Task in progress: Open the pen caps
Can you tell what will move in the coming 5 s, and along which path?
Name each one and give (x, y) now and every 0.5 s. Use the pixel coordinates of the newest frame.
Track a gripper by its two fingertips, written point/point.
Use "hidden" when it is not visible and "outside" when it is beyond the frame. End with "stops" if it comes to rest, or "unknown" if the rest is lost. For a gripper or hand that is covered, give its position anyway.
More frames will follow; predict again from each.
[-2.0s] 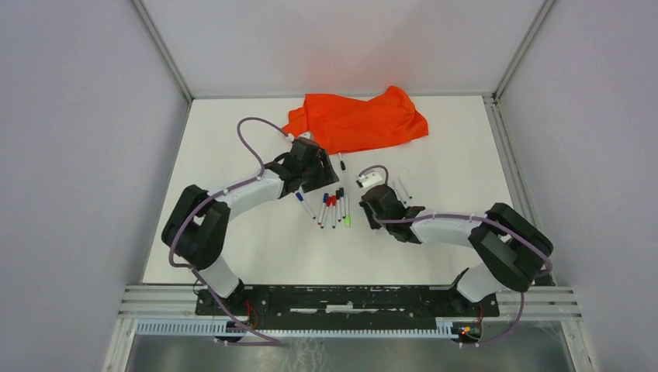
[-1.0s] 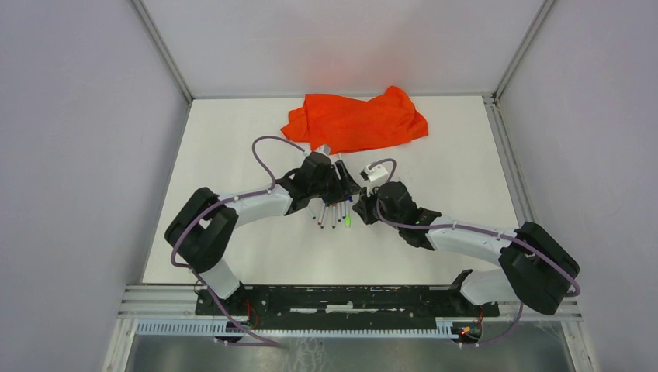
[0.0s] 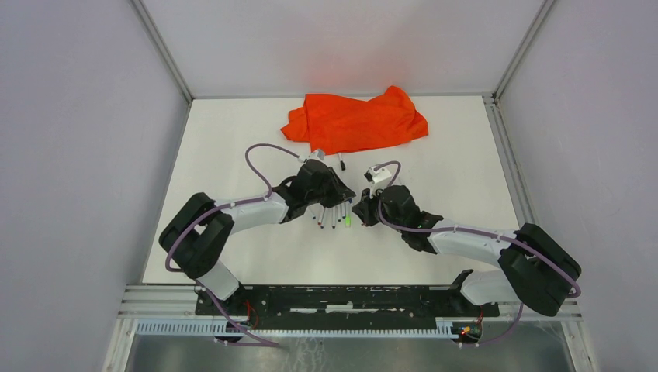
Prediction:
blue-capped white pen: (358, 212) (358, 212) (362, 212) (370, 213) (377, 210) (379, 202) (384, 200) (386, 201) hidden hidden hidden
robot's left gripper: (352, 196)/(355, 195) (353, 196)/(355, 195) (354, 197)/(356, 196) (357, 189)/(359, 188) (351, 163)/(353, 162) (320, 174)/(322, 174) (309, 179)/(311, 179) (302, 182)/(309, 181) (302, 182)/(310, 180) (307, 177)/(315, 174) (306, 179)/(315, 176)
robot's right gripper: (353, 208)/(353, 208) (352, 209)/(354, 209) (352, 209)/(352, 209) (361, 203)/(361, 203) (379, 217)/(379, 217) (382, 201)/(382, 201) (382, 195)/(382, 195) (378, 195)/(386, 191) (354, 186)/(363, 181) (346, 200)/(353, 196) (346, 203)/(352, 200)

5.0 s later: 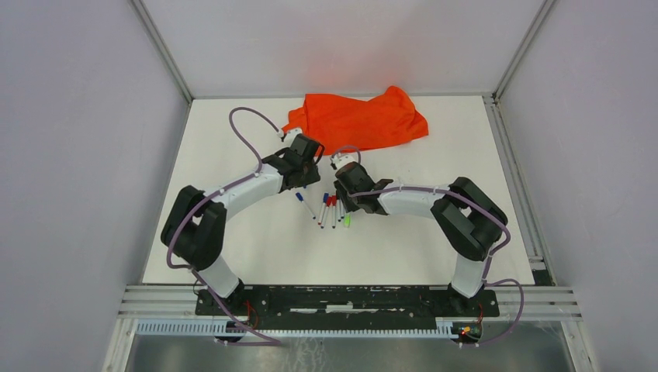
green-capped white pen: (347, 211) (351, 209) (352, 208) (348, 208) (347, 208) (346, 202) (345, 198) (346, 200) (346, 202) stops
robot's left gripper: (306, 179)/(315, 176) (306, 176)/(315, 173) (311, 188)/(320, 184) (338, 201)/(346, 200) (345, 202)/(352, 202) (345, 210)/(352, 210) (350, 212)/(355, 212) (354, 216)/(354, 216) (353, 222)/(354, 222) stops
robot's right gripper: (346, 203)/(352, 200) (349, 202)/(351, 201) (353, 205)/(353, 205) (346, 199)/(346, 199) (345, 197)/(345, 197) (344, 191)/(344, 191) (343, 190)/(343, 190) (345, 193)/(345, 193) (345, 198)/(346, 197) stops

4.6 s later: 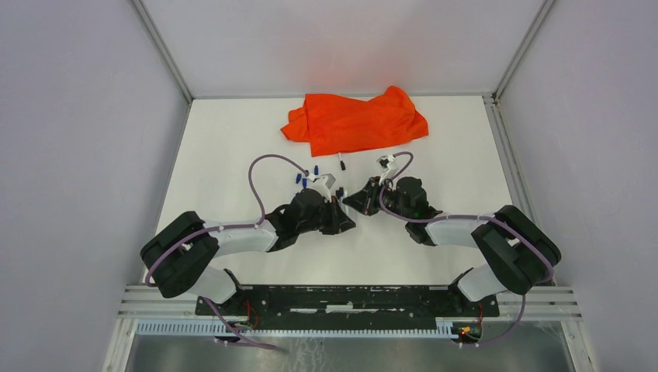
green-capped white pen: (347, 204) (350, 204) (354, 204) (359, 202) (363, 192) (378, 172) (392, 159) (397, 163) (401, 170) (393, 183) (385, 197)
robot's left gripper: (354, 224)/(354, 224) (355, 224)/(356, 224) (361, 225)/(362, 225) (366, 226)/(367, 226) (364, 208)/(365, 208) (366, 209)/(367, 209) (367, 251)/(368, 252) (381, 197)/(383, 197) (368, 191)/(369, 191) (333, 172)/(335, 171) (314, 181)/(317, 180)
robot's right gripper: (344, 200)/(345, 199) (346, 198)/(346, 198) (352, 198)/(352, 198) (357, 198)/(357, 198) (365, 182)/(365, 182) (366, 181)/(366, 181) (391, 148)/(391, 148) (399, 159)/(399, 159) (399, 168)/(399, 168) (380, 189)/(380, 189) (378, 199)/(378, 199)

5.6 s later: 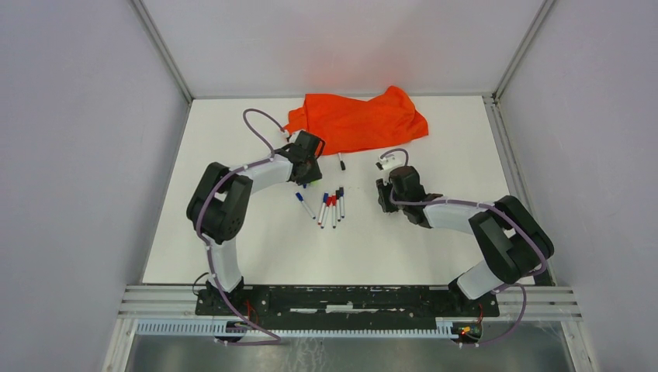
blue-capped white pen: (342, 202) (342, 202) (342, 202) (342, 202) (345, 202) (351, 202) (355, 204) (355, 209) stops
robot's left gripper: (309, 180)/(317, 178) (312, 173)/(320, 171) (312, 174)/(320, 171) (310, 175)/(318, 173) (310, 177)/(319, 174) (309, 179)/(318, 175) (324, 180)/(333, 176) (344, 196)/(354, 192) (338, 191)/(349, 187) (334, 198)/(347, 193) (339, 199)/(350, 194)
robot's right gripper: (380, 200)/(385, 198) (363, 169)/(369, 167) (346, 190)/(351, 186) (342, 200)/(347, 196) (341, 202)/(347, 198) (348, 199)/(348, 199) (354, 203)/(354, 203) (351, 209)/(351, 209) (352, 209)/(352, 209) (352, 208)/(352, 208) (347, 210)/(347, 210)

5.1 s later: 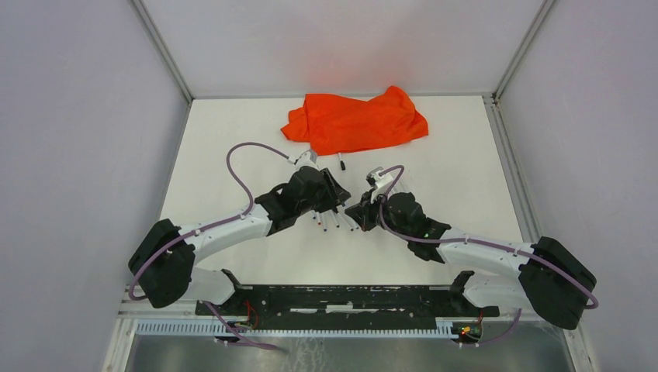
blue-capped white pen: (354, 214) (354, 214) (354, 214) (355, 214) (366, 217) (374, 219) (368, 209) (371, 207) (373, 208) (374, 209) hidden
robot's left gripper: (340, 198)/(349, 194) (345, 197)/(346, 196) (348, 197)/(349, 197) (347, 196)/(348, 195) (348, 183)/(349, 182) (336, 169)/(337, 168) (303, 178)/(304, 178) (296, 181)/(299, 180) (291, 182)/(298, 180) (288, 170)/(299, 165) (291, 174)/(304, 168)
robot's right gripper: (346, 210)/(346, 210) (345, 211)/(345, 211) (344, 213)/(345, 212) (347, 212)/(347, 212) (355, 206)/(355, 206) (377, 220)/(377, 220) (372, 206)/(372, 206) (375, 205)/(375, 205) (373, 205)/(378, 202) (361, 203)/(367, 199) (346, 221)/(351, 216)

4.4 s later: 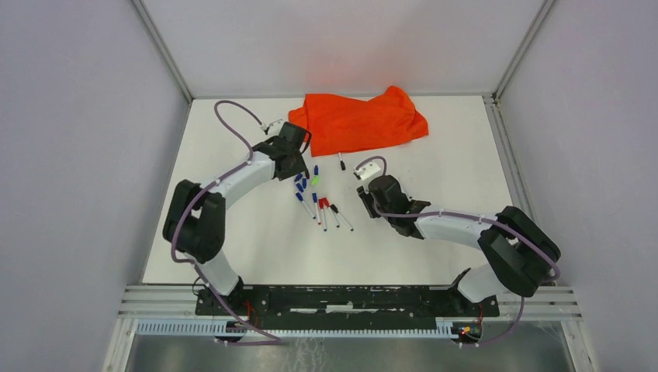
robot's left gripper: (288, 173)/(299, 169) (291, 174)/(304, 168) (291, 174)/(304, 168) (291, 174)/(304, 168) (298, 184)/(311, 177) (321, 194)/(334, 188) (326, 199)/(339, 193) (328, 199)/(339, 193) (328, 197)/(337, 191) (328, 195)/(332, 192) (328, 195)/(330, 194)
robot's right gripper: (366, 202)/(373, 198) (347, 219)/(353, 214) (341, 223)/(346, 218) (342, 220)/(342, 220) (349, 218)/(349, 218) (342, 209)/(342, 209) (340, 206)/(340, 206) (340, 209)/(340, 209) (335, 210)/(335, 210) stops

